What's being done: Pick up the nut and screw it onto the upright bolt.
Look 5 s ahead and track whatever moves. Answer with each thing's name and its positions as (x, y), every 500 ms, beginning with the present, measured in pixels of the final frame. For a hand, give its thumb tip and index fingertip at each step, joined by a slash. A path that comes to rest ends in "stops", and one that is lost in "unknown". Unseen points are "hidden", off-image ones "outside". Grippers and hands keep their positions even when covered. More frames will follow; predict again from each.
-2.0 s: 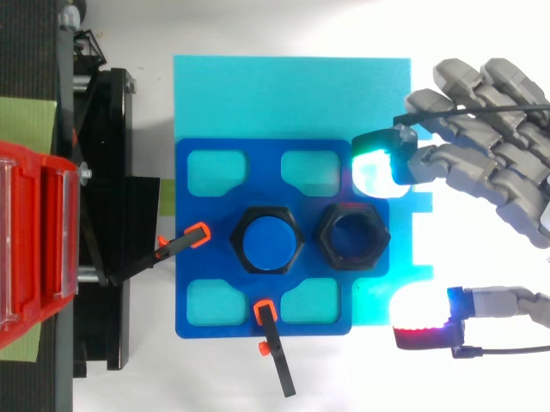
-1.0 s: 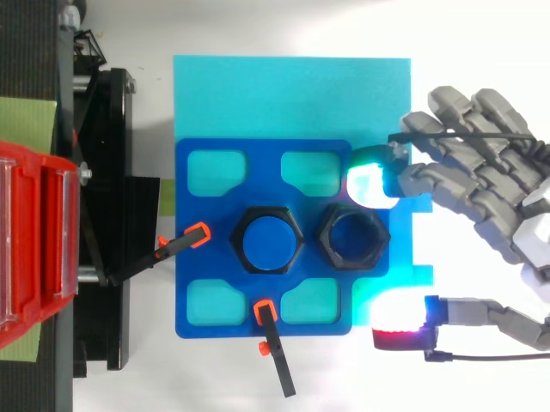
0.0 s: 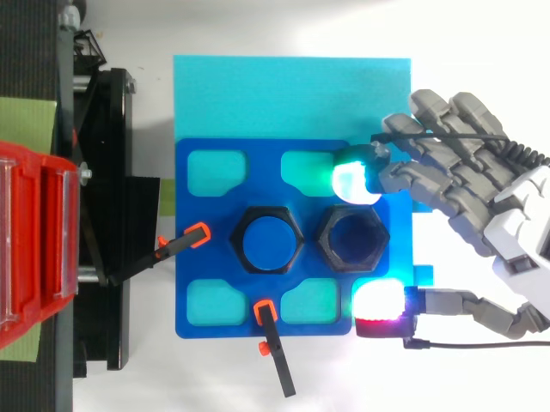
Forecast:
black hex nut: (352, 238) (354, 230) (356, 221) (362, 215) (368, 209) (404, 198) (374, 199) (328, 202) (282, 206) (270, 216) (261, 229)
five-fingered robot hand: (368, 292)/(349, 191) (366, 280)/(353, 184) (363, 269)/(357, 176) (370, 264)/(364, 170) (377, 259)/(372, 163) (420, 260)/(406, 139) (395, 261)/(373, 137) (352, 263)/(324, 140) (309, 264)/(275, 143) (299, 270)/(263, 156) (292, 279)/(253, 171)

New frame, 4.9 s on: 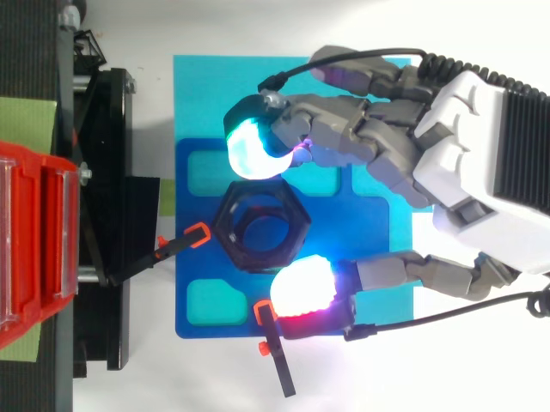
black hex nut: (261, 225) (263, 240) (266, 245) (269, 251) (269, 246) (270, 241) (271, 237) (269, 245) stops
five-fingered robot hand: (291, 275)/(253, 166) (294, 289)/(255, 183) (297, 293)/(258, 189) (301, 297)/(261, 195) (301, 292)/(262, 190) (301, 287)/(262, 185) (302, 283)/(264, 182) (301, 291)/(261, 190) (303, 288)/(265, 190) (304, 284)/(269, 191) (306, 282)/(270, 190)

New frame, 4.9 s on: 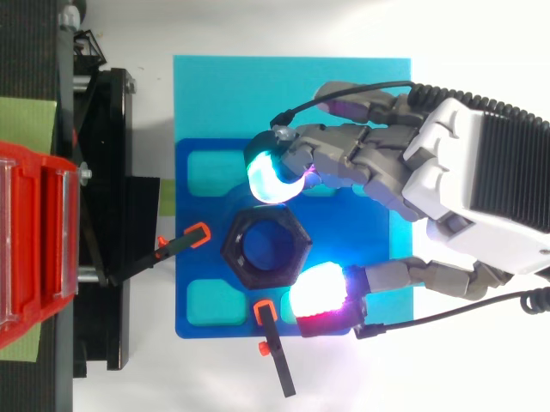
five-fingered robot hand: (306, 282)/(272, 191) (306, 284)/(264, 186) (309, 293)/(239, 182) (318, 284)/(228, 172) (307, 310)/(214, 191) (302, 325)/(212, 208) (300, 334)/(213, 223) (298, 330)/(220, 227) (299, 307)/(236, 216) (300, 283)/(256, 204) (303, 261)/(281, 192)

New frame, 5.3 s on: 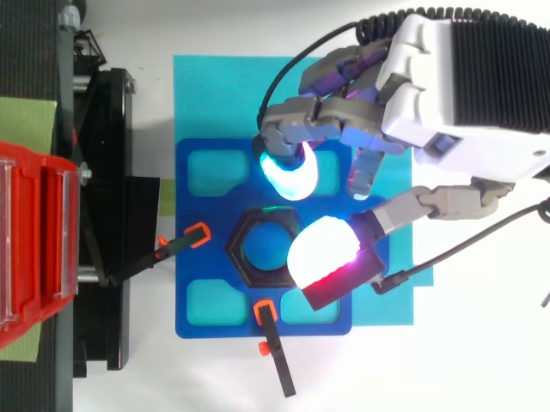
five-fingered robot hand: (306, 249)/(294, 189) (308, 222)/(230, 118) (316, 219)/(179, 104) (319, 268)/(192, 171) (325, 285)/(214, 200) (331, 283)/(233, 205) (333, 279)/(252, 201) (333, 272)/(262, 186) (335, 271)/(233, 180) (337, 270)/(204, 173) (329, 319)/(204, 231)

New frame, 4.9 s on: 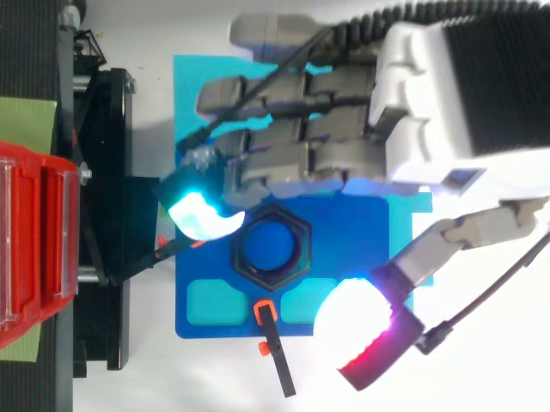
five-fingered robot hand: (333, 318)/(205, 228) (317, 321)/(203, 243) (310, 313)/(211, 241) (313, 281)/(238, 211) (317, 253)/(270, 186) (322, 235)/(250, 158) (325, 241)/(200, 151) (321, 281)/(201, 206) (317, 294)/(202, 225) (312, 302)/(202, 233) (307, 308)/(204, 241)

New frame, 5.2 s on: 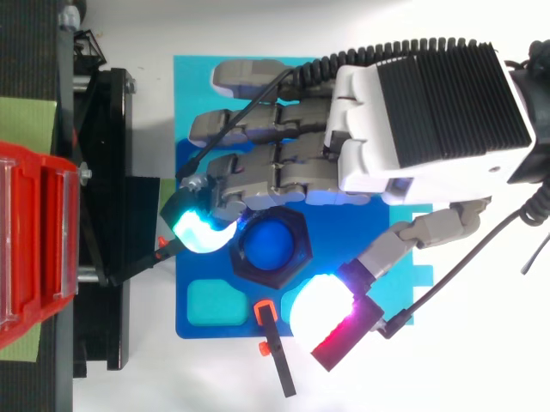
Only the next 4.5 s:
five-fingered robot hand: (306, 307)/(205, 241) (308, 296)/(221, 226) (311, 281)/(232, 207) (316, 250)/(224, 175) (322, 219)/(216, 143) (322, 233)/(212, 159) (319, 278)/(212, 207) (319, 277)/(230, 212) (322, 247)/(259, 190) (324, 222)/(283, 172)

